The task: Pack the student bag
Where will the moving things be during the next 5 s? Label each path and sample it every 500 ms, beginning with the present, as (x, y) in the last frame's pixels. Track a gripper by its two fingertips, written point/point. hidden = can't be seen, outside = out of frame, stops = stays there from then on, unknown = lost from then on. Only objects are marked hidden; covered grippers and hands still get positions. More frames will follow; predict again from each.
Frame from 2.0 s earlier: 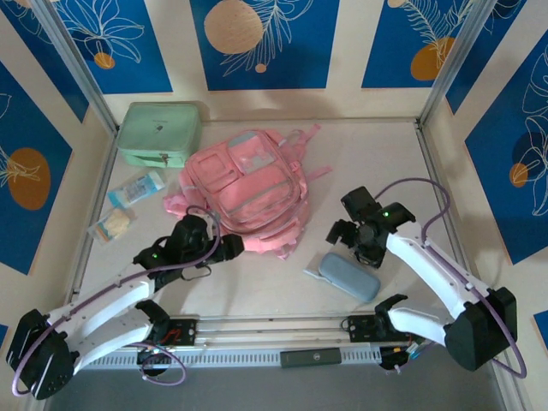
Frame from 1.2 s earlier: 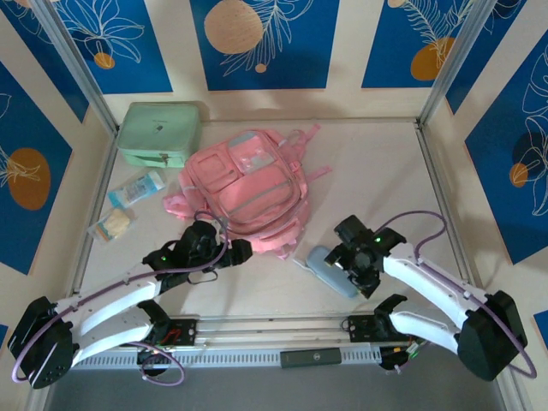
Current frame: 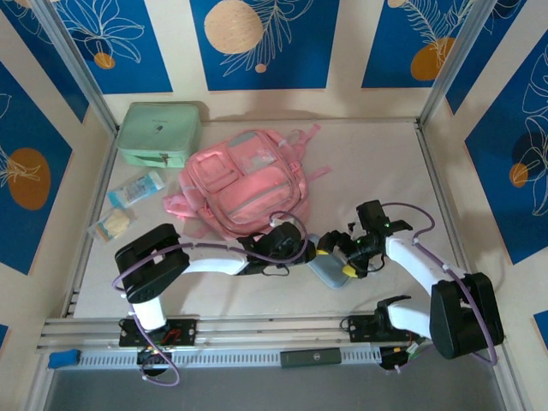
blue pencil case: (325, 261) (321, 261) (320, 261) (320, 262) (311, 264) (321, 250) (325, 237) (326, 228) (327, 226) (327, 225) (312, 216)
robot's left gripper: (301, 254)/(313, 252) (294, 252)/(302, 250) (296, 250)/(302, 249) (298, 250)/(303, 248) (299, 250)/(301, 250) (290, 245)/(297, 243) (237, 205)/(258, 215) (247, 199)/(266, 218) (254, 197)/(268, 214) (258, 203)/(264, 211) (262, 189)/(263, 189)
robot's right gripper: (320, 253)/(343, 270) (318, 252)/(342, 268) (316, 258)/(342, 270) (319, 260)/(343, 272) (310, 265)/(320, 270) (322, 255)/(327, 258) (329, 236)/(332, 240) (329, 230)/(332, 234) (330, 229)/(332, 233) (330, 227)/(332, 231) (327, 225)/(329, 229)

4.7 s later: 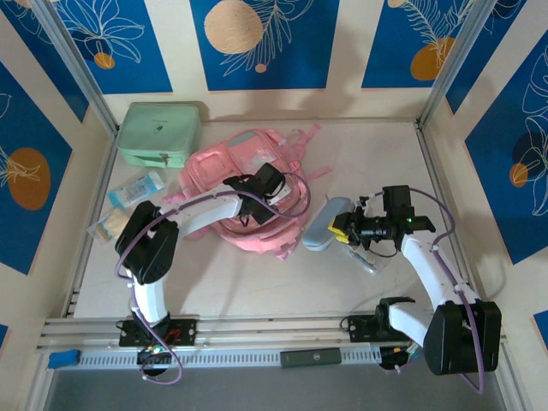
pink backpack: (244, 191) (253, 195) (257, 197) (257, 197) (257, 198) (257, 199) (258, 201) (260, 199) (262, 196) (266, 191) (259, 195)
blue pencil case: (327, 224) (301, 211) (280, 202) (266, 201) hidden hidden hidden hidden hidden hidden hidden
robot's left gripper: (261, 206)/(262, 207) (262, 173)/(263, 174) (265, 173)/(266, 173) (263, 174)/(264, 174) (263, 174)/(264, 175) (263, 181)/(276, 182) (205, 209)/(224, 202) (207, 214)/(219, 204) (213, 208)/(215, 206) (227, 211)/(228, 211) (229, 212)/(230, 212)
robot's right gripper: (330, 227)/(332, 231) (313, 220)/(316, 223) (274, 196)/(281, 203) (278, 206)/(281, 209) (252, 194)/(254, 196) (290, 194)/(295, 197) (275, 224)/(284, 226) (285, 234)/(298, 236) (263, 239)/(275, 240) (285, 207)/(297, 207) (258, 235)/(272, 230)

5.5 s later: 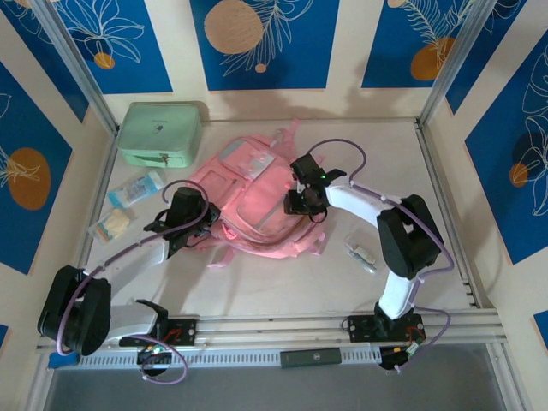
pink backpack: (258, 196) (257, 195) (250, 199) (249, 198) (263, 189) (271, 187) (274, 187) (275, 187) (275, 187) (273, 186) (268, 187)
robot's left gripper: (213, 214)/(216, 211) (212, 225)/(216, 219) (201, 224)/(205, 217) (195, 224)/(199, 217) (235, 229)/(238, 225) (241, 224)/(246, 218) (219, 218)/(223, 214) (223, 222)/(227, 217) (224, 223)/(228, 218) (220, 217)/(226, 212) (207, 208)/(214, 201)
robot's right gripper: (291, 210)/(302, 210) (274, 207)/(289, 205) (236, 241)/(251, 238) (256, 228)/(268, 228) (287, 183)/(303, 185) (272, 201)/(288, 201) (253, 232)/(263, 230) (256, 229)/(266, 226) (254, 227)/(259, 226) (263, 226)/(263, 226) (281, 237)/(281, 237)

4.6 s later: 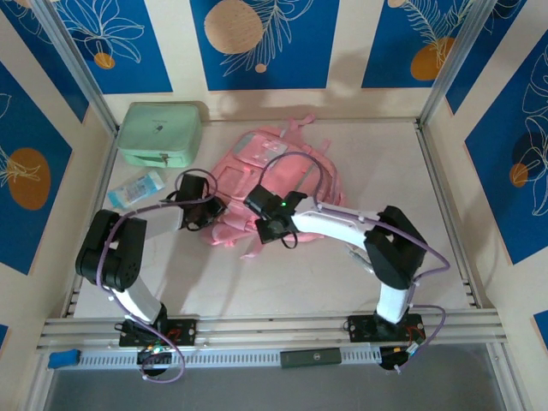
pink backpack: (273, 186) (266, 187) (266, 187) (266, 187) (267, 188) (270, 193) (270, 193) (269, 193) (267, 194) (262, 195) (261, 195)
robot's left gripper: (216, 214)/(222, 208) (206, 207)/(213, 199) (244, 220)/(252, 209) (254, 214)/(256, 212) (247, 212)/(247, 212) (228, 196)/(231, 193) (246, 225)/(255, 213) (252, 226)/(254, 223) (233, 218)/(234, 217) (211, 201)/(218, 193) (255, 227)/(262, 218)
robot's right gripper: (273, 230)/(273, 230) (278, 237)/(278, 237) (277, 238)/(277, 238) (277, 237)/(277, 237) (295, 230)/(295, 230) (286, 229)/(286, 229) (283, 234)/(283, 234) (284, 234)/(284, 234) (308, 229)/(308, 229) (290, 228)/(290, 228) (289, 230)/(289, 230)

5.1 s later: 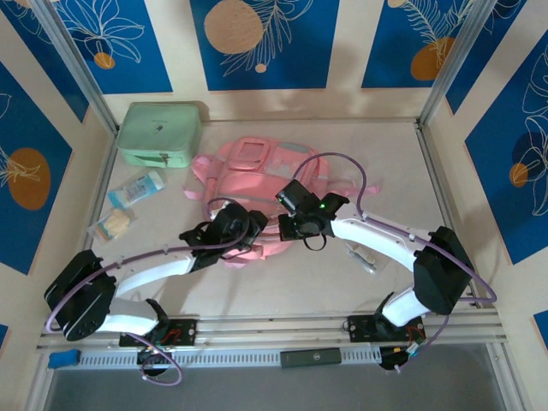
pink backpack: (261, 195) (261, 195) (260, 195) (253, 196) (251, 197) (250, 198) (250, 198) (249, 199) stops
robot's left gripper: (258, 228)/(265, 219) (262, 233)/(267, 225) (258, 230)/(259, 230) (230, 227)/(230, 227) (223, 224)/(229, 219) (244, 228)/(252, 223) (231, 225)/(238, 220) (213, 191)/(226, 184) (217, 228)/(242, 222) (218, 227)/(248, 218) (209, 233)/(238, 222)
robot's right gripper: (289, 230)/(289, 230) (289, 231)/(289, 231) (296, 229)/(296, 229) (304, 208)/(304, 208) (288, 209)/(298, 211) (270, 197)/(281, 201) (269, 201)/(269, 201) (258, 204)/(258, 204) stops

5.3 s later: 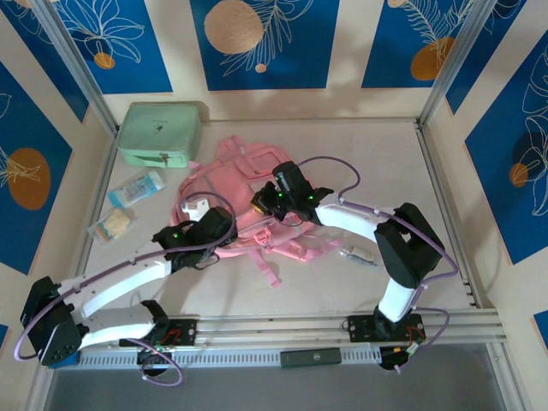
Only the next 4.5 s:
pink backpack: (245, 199) (245, 199) (245, 199) (245, 198) (247, 198) (249, 199) (249, 199) (249, 203) (252, 210) (253, 212)
robot's left gripper: (205, 233)/(227, 225) (227, 232)/(242, 229) (226, 229)/(235, 226) (230, 224)/(231, 223) (226, 226)/(227, 226) (254, 226)/(254, 226) (254, 225)/(255, 225) (245, 232)/(245, 232) (243, 234)/(244, 234) (247, 237)/(247, 237)
robot's right gripper: (255, 202)/(255, 202) (255, 202)/(255, 202) (255, 202)/(255, 202) (256, 201)/(256, 201) (262, 194)/(262, 194) (272, 176)/(281, 182) (261, 205)/(268, 211) (273, 210)/(274, 211) (285, 188)/(292, 193) (272, 221)/(280, 229)

